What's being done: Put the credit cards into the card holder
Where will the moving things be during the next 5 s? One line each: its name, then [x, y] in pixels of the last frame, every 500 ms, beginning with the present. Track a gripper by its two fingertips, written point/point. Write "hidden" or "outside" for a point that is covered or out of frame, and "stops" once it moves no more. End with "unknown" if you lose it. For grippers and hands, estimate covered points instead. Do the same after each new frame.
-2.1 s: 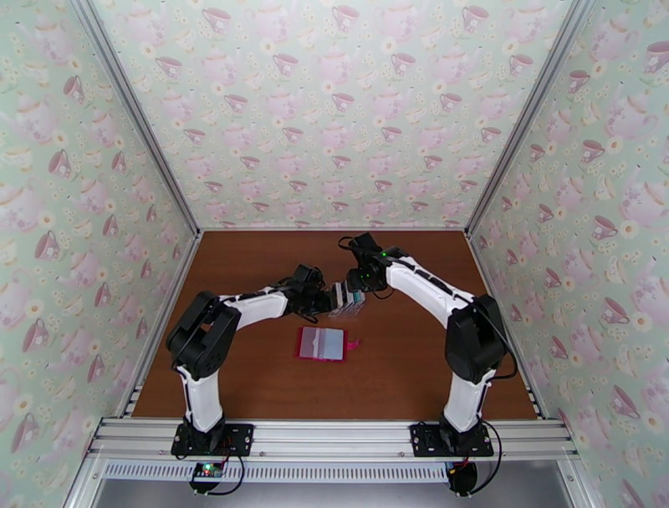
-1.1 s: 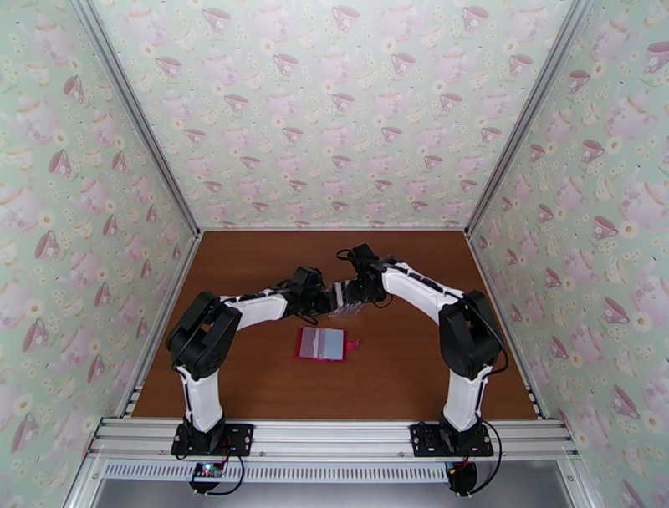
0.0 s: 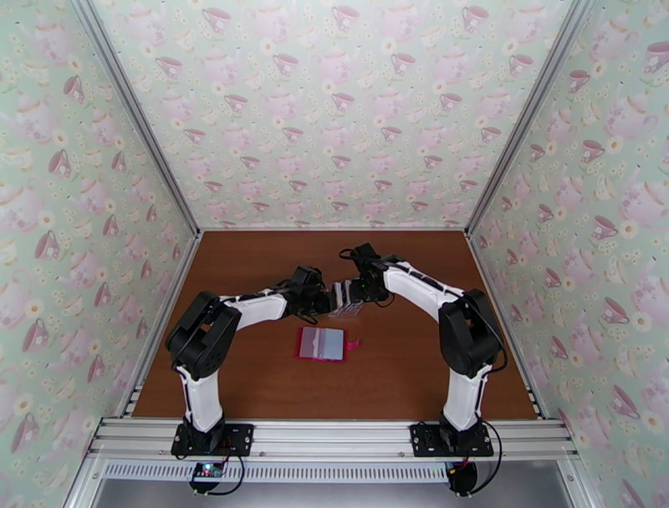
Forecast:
right gripper: [352, 301]/[358, 301] [353, 300]/[358, 300] [353, 298]/[359, 298] [353, 297]/[358, 297] [352, 297]/[357, 297] [351, 297]/[356, 297] [350, 297]/[355, 297] [350, 298]/[355, 298] [348, 298]/[353, 298] [350, 293]/[354, 293] [351, 287]/[355, 287]

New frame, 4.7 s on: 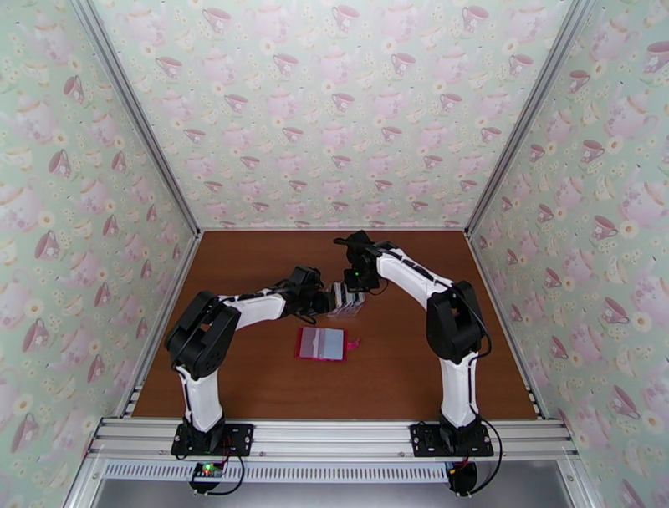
teal credit card: [355, 294] [355, 289] [355, 286] [356, 292] [355, 304] [350, 324] [341, 330] [334, 336] [331, 340] stops
left gripper: [336, 307]/[333, 293] [335, 306]/[333, 292] [333, 307]/[331, 292] [323, 314]/[322, 301] [316, 326]/[315, 314] [310, 345]/[310, 333] [310, 346]/[310, 334] stops
right gripper: [350, 291]/[354, 291] [352, 285]/[356, 285] [354, 282]/[357, 282] [360, 294]/[361, 291] [361, 309]/[362, 305] [356, 327]/[358, 324] [348, 334]/[349, 331] [340, 339]/[341, 336] [336, 341]/[337, 338] stops

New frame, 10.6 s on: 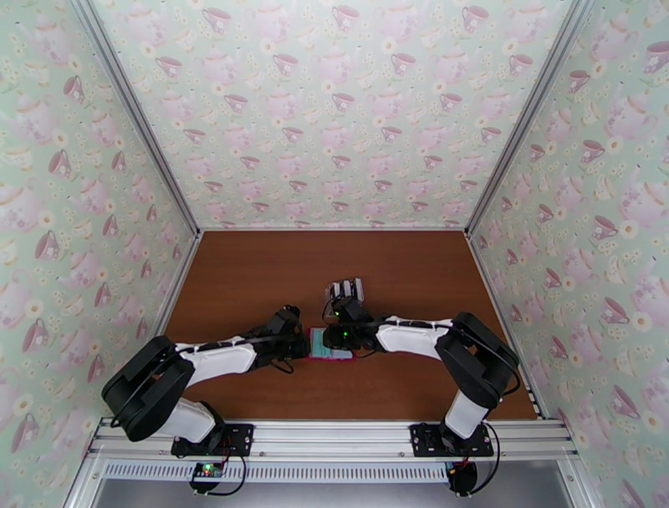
left gripper: [310, 352]/[309, 342] [310, 352]/[310, 342] [310, 352]/[310, 342] [307, 353]/[306, 342] [305, 353]/[304, 343] [315, 359]/[315, 347] [316, 357]/[316, 347] [317, 358]/[317, 346] [319, 358]/[318, 345] [322, 359]/[321, 343] [324, 359]/[323, 341]
right gripper: [323, 341]/[323, 337] [320, 342]/[320, 337] [318, 342]/[318, 338] [323, 340]/[323, 335] [334, 334]/[334, 329] [334, 336]/[334, 330] [336, 338]/[336, 332] [332, 339]/[332, 333] [329, 340]/[329, 334] [326, 340]/[326, 332] [323, 339]/[323, 329]

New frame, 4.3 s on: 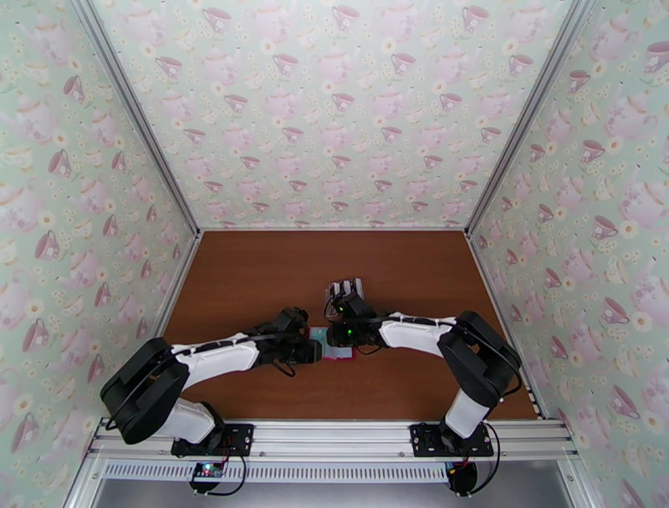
right gripper: [327, 341]/[327, 333] [324, 340]/[324, 330] [323, 337]/[323, 326] [330, 330]/[331, 318] [336, 326]/[337, 315] [339, 332]/[339, 322] [338, 332]/[338, 323] [337, 333]/[337, 324] [333, 336]/[333, 327] [331, 337]/[331, 329] [328, 336]/[328, 327]

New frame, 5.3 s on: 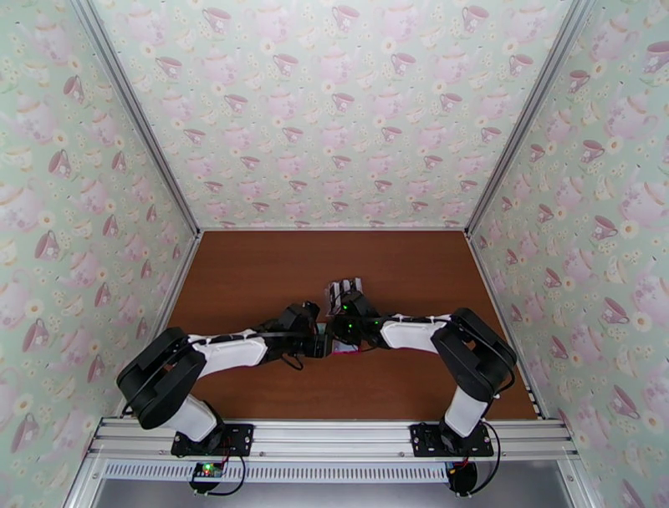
teal credit card: [322, 337] [322, 337] [322, 337] [322, 337] [320, 340] [314, 343] stops
red card holder wallet: [336, 338] [337, 338] [336, 338] [335, 338] [331, 341] [326, 344] stops
left gripper: [331, 353]/[330, 337] [328, 353]/[328, 339] [326, 352]/[326, 340] [325, 352]/[325, 340] [323, 354]/[324, 341] [321, 357]/[322, 345] [322, 349]/[323, 334] [328, 328]/[328, 313] [333, 310]/[332, 295] stops
right gripper: [326, 334]/[327, 325] [328, 330]/[331, 321] [333, 333]/[336, 324] [337, 342]/[338, 332] [335, 348]/[336, 339] [339, 333]/[340, 325] [351, 310]/[352, 300] [353, 299]/[353, 290] [355, 291]/[355, 282] [355, 294]/[356, 286] [354, 296]/[356, 289]

